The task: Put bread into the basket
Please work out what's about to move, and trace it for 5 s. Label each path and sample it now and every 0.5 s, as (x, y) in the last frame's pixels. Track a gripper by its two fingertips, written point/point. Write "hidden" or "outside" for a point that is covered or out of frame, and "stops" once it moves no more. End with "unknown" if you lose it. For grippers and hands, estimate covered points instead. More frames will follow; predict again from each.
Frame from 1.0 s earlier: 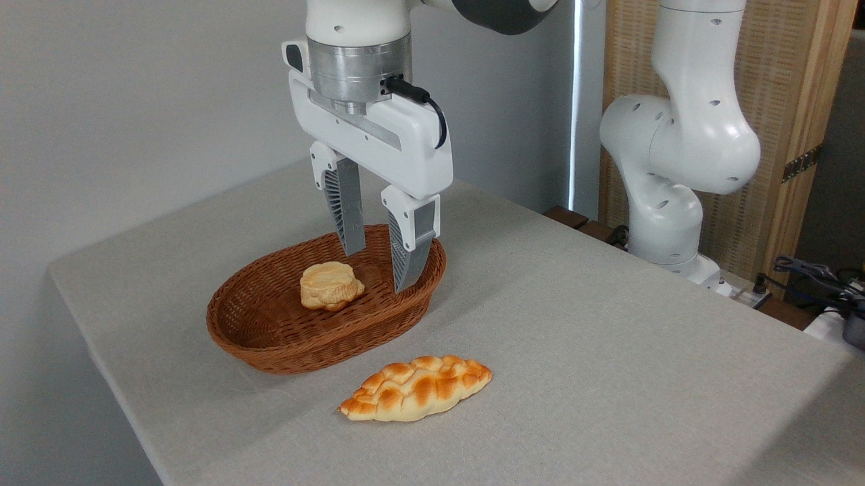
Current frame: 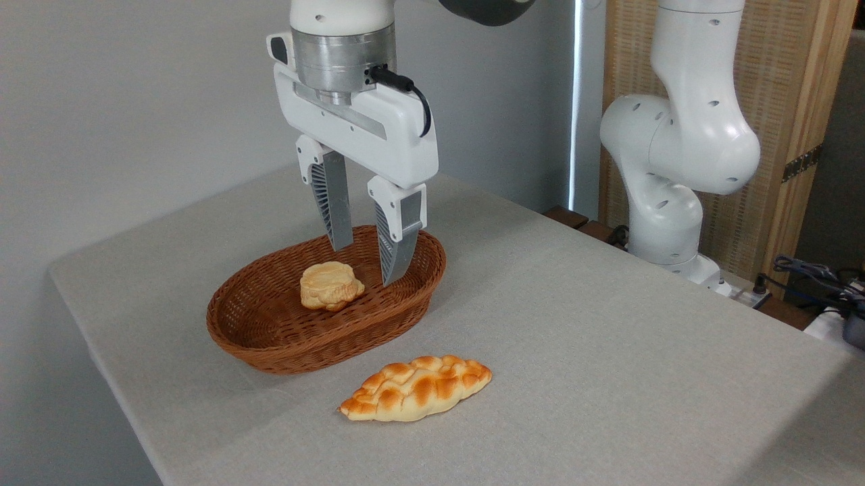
braided oblong bread: (416, 389) (416, 389) (416, 389) (416, 389) (416, 389) (416, 389) (416, 388) (412, 386) (405, 387) (399, 388) (384, 380)
robot gripper: (343, 248)/(392, 283) (346, 250)/(399, 286) (341, 246)/(393, 282) (341, 246)/(393, 282) (349, 251)/(404, 286) (381, 289)/(427, 331) (422, 333)/(456, 384) (430, 363)/(458, 411) (424, 364)/(446, 401) (417, 366)/(434, 392) (401, 350)/(416, 371)

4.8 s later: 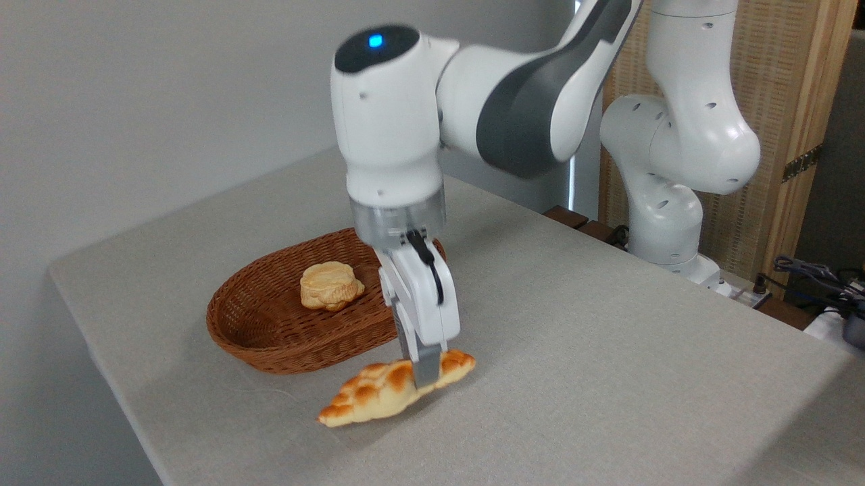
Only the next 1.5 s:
braided oblong bread: (395, 389) (368, 367) (341, 344) (319, 327)
robot gripper: (414, 367)/(427, 386) (382, 324)/(400, 348) (351, 280)/(373, 309) (326, 246)/(351, 278)

